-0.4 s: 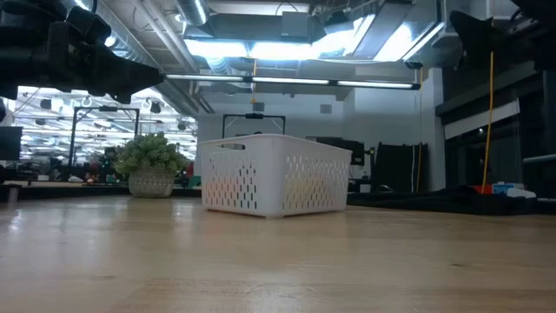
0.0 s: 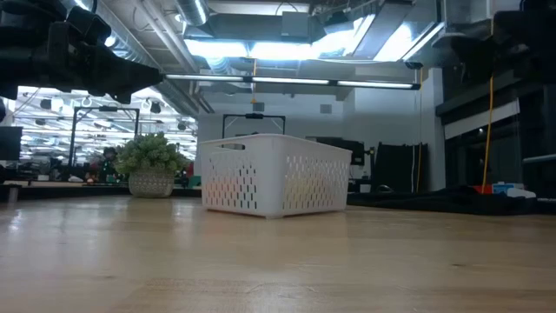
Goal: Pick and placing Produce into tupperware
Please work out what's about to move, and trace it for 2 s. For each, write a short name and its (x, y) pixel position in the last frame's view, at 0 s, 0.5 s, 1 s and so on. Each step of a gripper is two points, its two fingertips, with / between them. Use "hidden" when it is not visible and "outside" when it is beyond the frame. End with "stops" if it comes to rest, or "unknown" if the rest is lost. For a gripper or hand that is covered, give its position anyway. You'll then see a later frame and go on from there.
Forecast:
robot's right gripper: (495, 18)/(450, 42) (475, 35)/(439, 55) (482, 30)/(443, 53) stops

